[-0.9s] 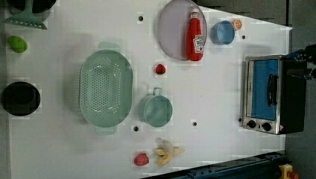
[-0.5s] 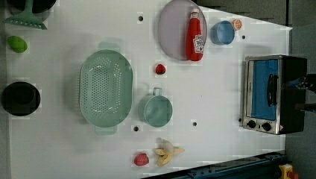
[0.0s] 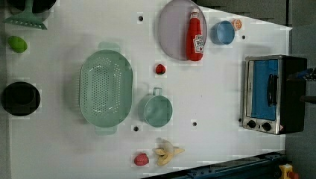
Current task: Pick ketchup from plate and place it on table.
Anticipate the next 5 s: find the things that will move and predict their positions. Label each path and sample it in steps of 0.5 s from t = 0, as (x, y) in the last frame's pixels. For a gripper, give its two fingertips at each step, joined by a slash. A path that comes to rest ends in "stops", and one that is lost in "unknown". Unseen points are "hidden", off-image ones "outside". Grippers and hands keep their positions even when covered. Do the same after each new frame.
red ketchup bottle: (195, 37) (195, 37) (195, 37) (195, 37) (195, 37) (195, 37) (196, 37) (197, 35) (217, 42) (246, 53) (268, 66)
black robot gripper: (288, 78)/(300, 98) (255, 69)/(270, 85) (228, 62)/(245, 73) (215, 53)/(231, 62) (203, 47)/(218, 53) (191, 41)/(205, 46) (185, 42)/(201, 44) (186, 40)/(203, 42) (204, 45)/(222, 48) (232, 55)/(252, 60) (253, 67)/(275, 73)

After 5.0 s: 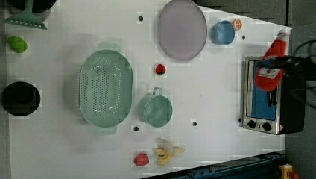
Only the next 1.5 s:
red ketchup bottle: (273, 63) (221, 97) (213, 92) (207, 91)
black robot gripper: (257, 64)/(279, 71) (210, 98)/(227, 101) (204, 92)/(220, 96) (208, 85)/(222, 91)

